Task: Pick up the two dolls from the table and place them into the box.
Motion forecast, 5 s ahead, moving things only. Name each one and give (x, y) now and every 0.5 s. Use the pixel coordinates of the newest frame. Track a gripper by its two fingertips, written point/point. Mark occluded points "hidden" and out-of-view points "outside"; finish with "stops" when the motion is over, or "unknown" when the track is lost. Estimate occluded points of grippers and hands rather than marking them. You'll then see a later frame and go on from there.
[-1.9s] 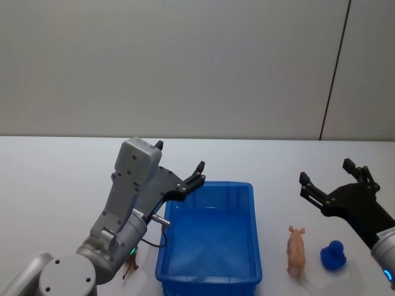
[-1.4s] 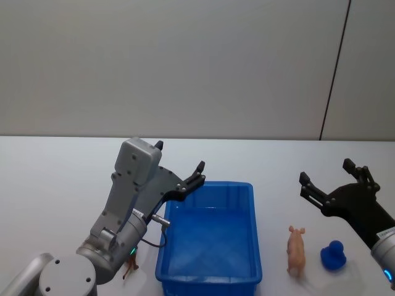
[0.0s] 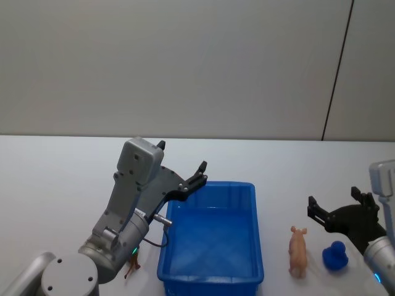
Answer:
blue rubber duck: (334, 256) (334, 256) (334, 256) (334, 256) (334, 256) (326, 249) (307, 232) (288, 214) (259, 211) (224, 223) (204, 226)
robot's right gripper: (308, 202)/(347, 192) (307, 217)/(345, 207) (312, 231)/(349, 220) (318, 243)/(354, 233) (319, 247)/(341, 240) (322, 244)/(333, 241) (321, 214)/(329, 211) (294, 189)/(301, 186) (243, 206)/(249, 202) (210, 220)/(222, 211) (210, 219)/(237, 202)

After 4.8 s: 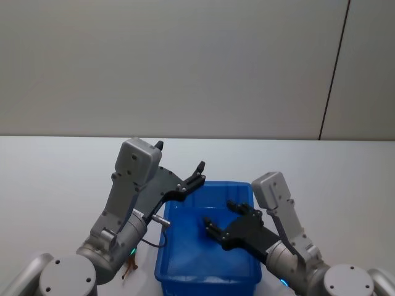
blue rubber duck: (209, 226) (197, 224) stops
pink toy pig: hidden (296, 252) (296, 252) (296, 252) (296, 252) (296, 252) (298, 251) (298, 239) (295, 218) (276, 222) (246, 243)
robot's right gripper: (206, 221)/(226, 207) (229, 214)/(263, 197) (267, 212)/(306, 200) (285, 229)/(325, 218) (283, 246)/(323, 235) (277, 254)/(316, 244) (279, 254)/(307, 247) (286, 251)/(300, 248) (286, 224)/(301, 221) (264, 212)/(278, 207) (220, 224)/(237, 215)

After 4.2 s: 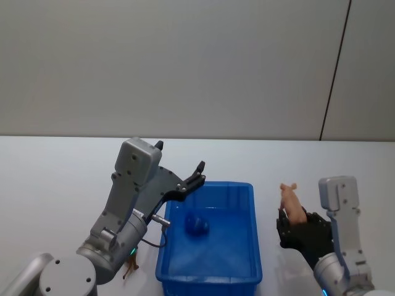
pink toy pig: (294, 210) (264, 230) (234, 251) (222, 260) stops
robot's left gripper: (160, 143)/(199, 162) (160, 143)/(199, 162) (160, 143)/(199, 162) (160, 143)/(199, 162) (160, 143)/(199, 162) (160, 143)/(199, 162) (158, 145)/(197, 164) (134, 161)/(174, 174) (110, 179)/(149, 188) (101, 194)/(138, 200) (101, 206)/(136, 209)
robot's right gripper: (280, 215)/(296, 212) (248, 214)/(262, 209) (198, 235)/(221, 221) (188, 234)/(222, 214) (228, 211)/(265, 195) (274, 198)/(314, 188) (291, 195)/(332, 186) (296, 194)/(338, 186) stops

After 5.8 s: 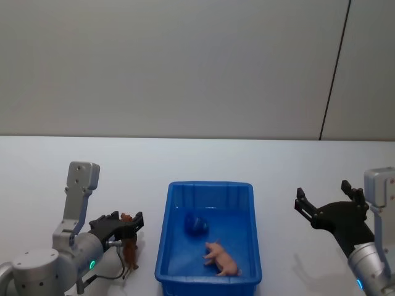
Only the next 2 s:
brown toy animal: (129, 244) (130, 235) (137, 212) (163, 199) (193, 208)
robot's left gripper: (116, 214)/(138, 214) (123, 210)/(136, 210) (130, 180)/(143, 183) (157, 156)/(170, 161) (191, 149)/(210, 158)

